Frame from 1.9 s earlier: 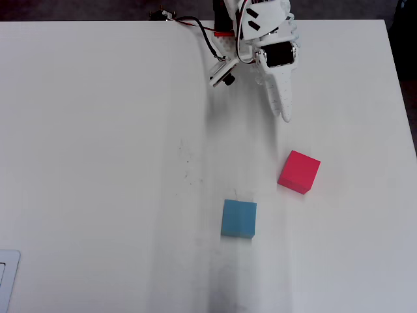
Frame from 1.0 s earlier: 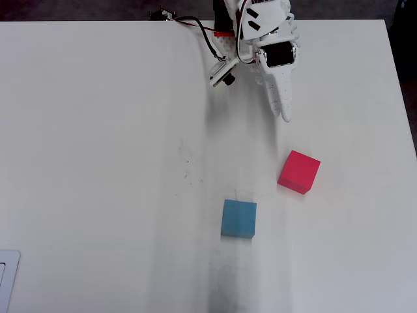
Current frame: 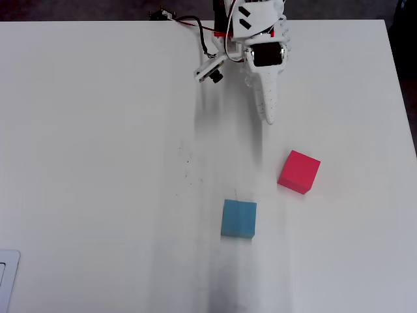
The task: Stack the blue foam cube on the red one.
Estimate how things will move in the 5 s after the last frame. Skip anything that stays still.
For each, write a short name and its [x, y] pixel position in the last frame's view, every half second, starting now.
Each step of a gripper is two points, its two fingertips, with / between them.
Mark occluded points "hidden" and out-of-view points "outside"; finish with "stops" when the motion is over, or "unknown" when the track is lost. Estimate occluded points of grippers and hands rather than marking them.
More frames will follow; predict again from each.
blue foam cube: [238, 218] [238, 218] [238, 218] [238, 218] [238, 218] [238, 218] [255, 200] [296, 165] [313, 155] [302, 164] [302, 164]
gripper: [274, 118]/[275, 119] [252, 123]/[251, 126] [246, 151]/[242, 164] [244, 187]/[235, 210] [247, 200]/[239, 222] [250, 206]/[246, 216] [253, 200]/[250, 209] [297, 151]/[297, 160] [313, 141]/[314, 150] [302, 152]/[303, 161] [299, 150]/[300, 167]

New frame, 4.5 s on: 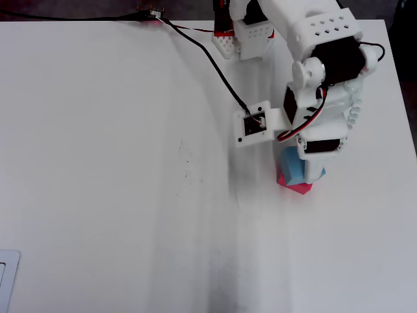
gripper: [302, 152]/[303, 161] [299, 150]/[300, 167] [308, 128]/[311, 148] [282, 101]/[282, 102] [285, 107]/[285, 108] [291, 113]/[291, 113] stops

